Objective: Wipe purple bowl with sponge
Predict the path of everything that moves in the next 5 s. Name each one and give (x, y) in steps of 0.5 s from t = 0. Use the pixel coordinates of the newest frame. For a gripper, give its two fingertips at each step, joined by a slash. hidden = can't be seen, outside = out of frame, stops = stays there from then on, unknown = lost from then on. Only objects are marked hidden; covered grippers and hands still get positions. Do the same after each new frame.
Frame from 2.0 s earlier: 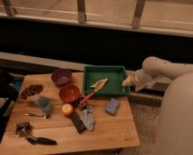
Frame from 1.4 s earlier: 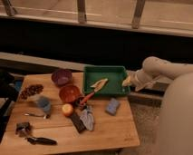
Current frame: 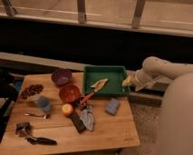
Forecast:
robot's right gripper: (125, 83)/(139, 88) (121, 78)/(136, 81) (117, 82)/(133, 83) (116, 95)/(131, 95) (115, 95)/(131, 96) (115, 104)/(129, 104) (113, 105)/(127, 106) (112, 105)/(125, 107) (111, 106)/(121, 107) (114, 107)/(116, 107) (115, 107)/(116, 107)

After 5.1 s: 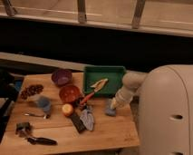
blue sponge: (111, 107) (125, 107) hidden hidden (122, 78) (105, 75) (95, 76) (91, 75) (81, 74) (69, 72) (59, 70)
robot's right gripper: (117, 107)/(118, 107) (130, 107)/(131, 107) (140, 98)/(141, 98) (142, 87)/(144, 88) (129, 79)/(130, 79) (109, 76)/(110, 76) (100, 76)/(101, 76) (99, 77)/(100, 77) (87, 74)/(88, 74) (76, 72)/(77, 72) (64, 70)/(65, 70)

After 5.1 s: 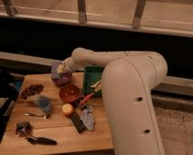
blue sponge: (57, 69) (56, 70) (54, 71) (54, 70) (57, 72) (60, 72) (59, 70) (57, 71) (60, 72) (57, 71) (54, 72)
robot's right gripper: (63, 70)/(64, 70) (64, 70)/(65, 70) (60, 70)/(61, 70) (60, 69)/(61, 69) (63, 70)/(64, 70) (66, 70)/(67, 70) (65, 69)/(66, 68) (61, 71)/(62, 71) (66, 71)/(67, 71) (63, 69)/(64, 68) (58, 71)/(59, 70)

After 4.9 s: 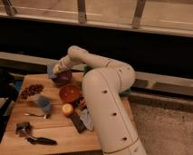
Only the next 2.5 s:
blue sponge: (52, 71) (59, 73) (59, 71) (54, 71) (57, 73) (60, 69)
robot's right gripper: (58, 70)/(59, 70) (65, 72)/(66, 72) (64, 70)/(65, 69) (58, 70)/(59, 70) (63, 72)/(64, 72) (65, 67)/(66, 67)

